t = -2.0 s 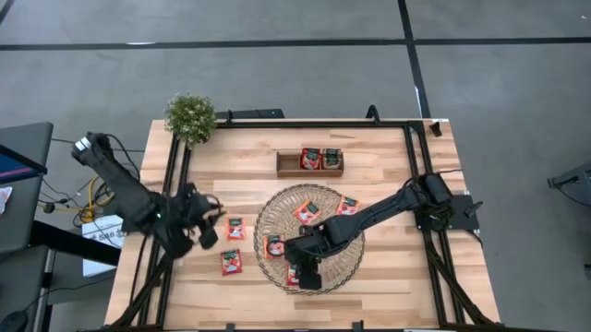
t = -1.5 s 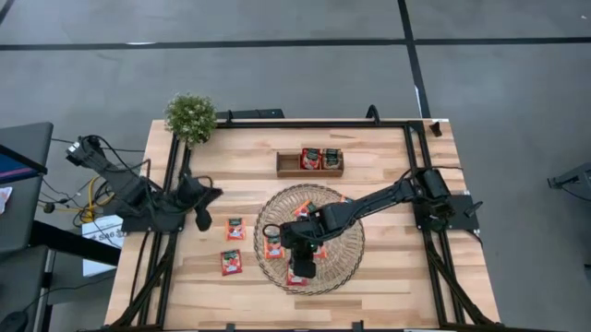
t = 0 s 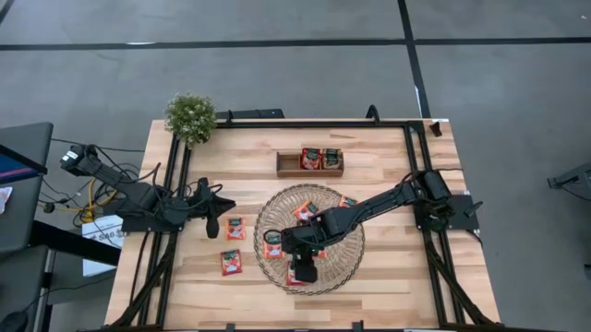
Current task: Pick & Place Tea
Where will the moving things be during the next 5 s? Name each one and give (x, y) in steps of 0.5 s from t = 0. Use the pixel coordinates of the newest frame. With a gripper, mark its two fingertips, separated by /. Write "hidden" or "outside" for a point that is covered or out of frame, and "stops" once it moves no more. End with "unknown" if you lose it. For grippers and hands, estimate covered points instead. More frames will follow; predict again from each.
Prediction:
red tea packet: (296, 274) (296, 274) (296, 274) (296, 274) (295, 275) (294, 276) (293, 274) (293, 269) (295, 251) (299, 198) (304, 166)
robot's right gripper: (295, 267)/(295, 254) (298, 269)/(299, 257) (299, 269)/(300, 257) (300, 268)/(301, 258) (301, 265)/(301, 256) (301, 270)/(302, 261) (300, 263)/(300, 259) (302, 259)/(302, 259) (306, 241)/(306, 241) (307, 173)/(307, 173) (314, 146)/(314, 146)

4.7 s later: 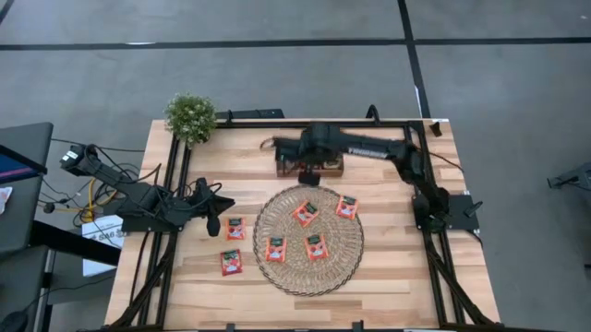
red tea packet: (301, 169) (306, 164) (309, 161) (309, 161) (310, 161) (312, 162) (315, 162) hidden hidden (316, 161) (316, 161)
robot's right gripper: (312, 155)/(312, 155) (313, 149)/(313, 149) (312, 154)/(312, 154) (313, 153)/(313, 153) (317, 157)/(317, 157) (318, 158)/(318, 158) (320, 161)/(321, 160) (320, 161)/(321, 157) (323, 159)/(324, 154) (327, 162)/(328, 156) (343, 164)/(344, 158)

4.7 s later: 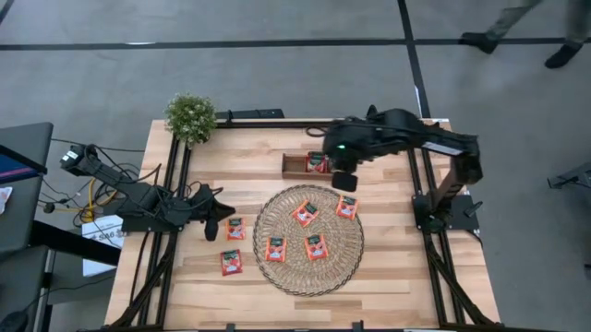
red tea packet: (231, 262) (231, 262) (231, 262) (231, 262) (231, 262) (231, 262) (231, 262) hidden hidden (232, 257) (272, 208)
robot's left gripper: (236, 210)/(236, 211) (236, 211)/(236, 213) (239, 211)/(240, 213) (228, 247)/(229, 248) (229, 245)/(230, 247) (229, 242)/(232, 249) (225, 247)/(228, 256) (226, 249)/(229, 258) (227, 255)/(227, 256) (226, 247)/(226, 247) (269, 197)/(269, 197)
robot's right gripper: (333, 161)/(334, 155) (346, 175)/(348, 170) (359, 180)/(361, 175) (371, 186)/(372, 182) stops

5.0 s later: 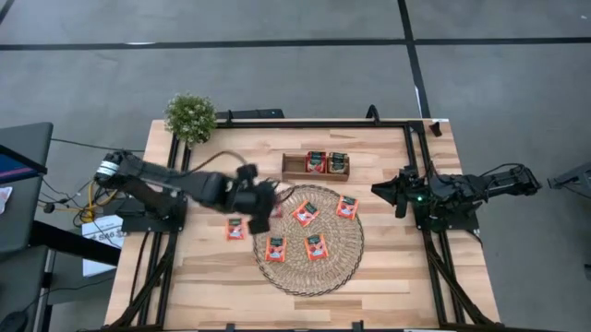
robot's left gripper: (269, 197)/(269, 197) (313, 156)/(313, 156) (315, 144)/(315, 144) (315, 149)/(315, 149) (314, 152)/(314, 152) (315, 156)/(315, 156) stops

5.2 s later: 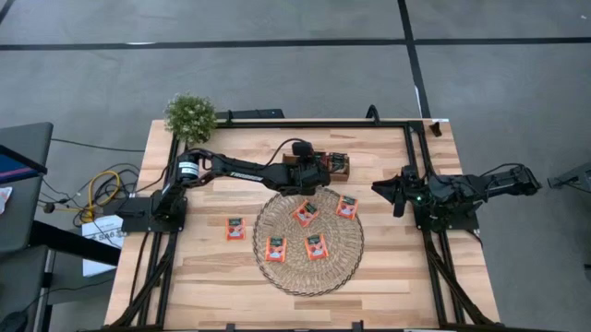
robot's left gripper: (311, 158)/(311, 159) (309, 152)/(309, 153) (284, 180)/(284, 181) (241, 210)/(241, 211) (229, 220)/(229, 221) (237, 218)/(237, 219) (240, 218)/(240, 219) (239, 222)/(240, 224) (239, 218)/(240, 229) (239, 211)/(240, 222) (237, 211)/(238, 222)

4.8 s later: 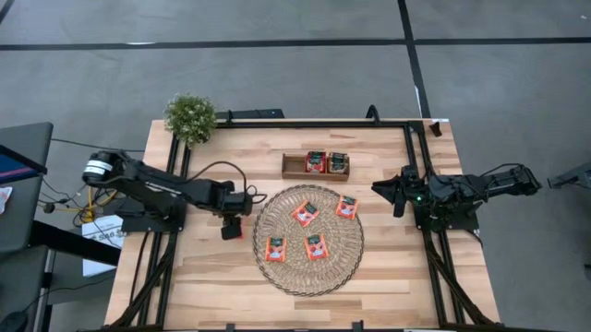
orange tea packet: (235, 228) (235, 226) (235, 225) (235, 224) hidden hidden hidden (295, 161) stops
robot's left gripper: (237, 209)/(239, 219) (231, 212)/(233, 222) (233, 217)/(234, 219) (238, 212)/(238, 212) (258, 188)/(258, 188) (282, 161)/(282, 161) (291, 156)/(291, 156) stops

